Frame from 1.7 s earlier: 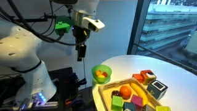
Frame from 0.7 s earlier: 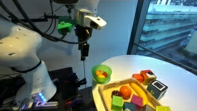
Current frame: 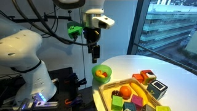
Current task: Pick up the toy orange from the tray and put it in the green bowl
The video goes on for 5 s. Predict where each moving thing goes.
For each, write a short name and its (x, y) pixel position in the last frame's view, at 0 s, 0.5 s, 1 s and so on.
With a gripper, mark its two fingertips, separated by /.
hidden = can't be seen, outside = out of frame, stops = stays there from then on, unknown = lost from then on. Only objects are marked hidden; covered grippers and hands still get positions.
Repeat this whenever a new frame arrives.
gripper: (94, 63)/(90, 54) (101, 69)/(96, 59) (109, 74)/(104, 64) (118, 79)/(111, 69) (123, 81)/(115, 72) (124, 81)/(116, 72) (129, 83)/(120, 74) (128, 89)/(120, 78) (128, 94)/(121, 83) (130, 95)/(122, 84) (130, 95)/(123, 84)

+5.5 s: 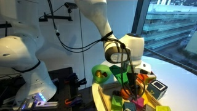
toy orange: (126, 92) (127, 85) (127, 78) (122, 74) (117, 71) (111, 67) (106, 69) (103, 71) (105, 72) (106, 72) (106, 72)
gripper: (131, 96)/(125, 87) (134, 92)/(127, 83) (133, 82)/(126, 74) (131, 74)/(124, 68) (124, 72)/(117, 66) (116, 70)/(110, 64) (110, 72)/(104, 66) (107, 73)/(102, 67) (107, 75)/(101, 67) (106, 77)/(100, 68) (107, 76)/(100, 67)

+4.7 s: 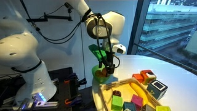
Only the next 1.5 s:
gripper: (106, 77)/(100, 68) (108, 74)/(101, 65) (110, 66)/(103, 57) (113, 58)/(103, 51)

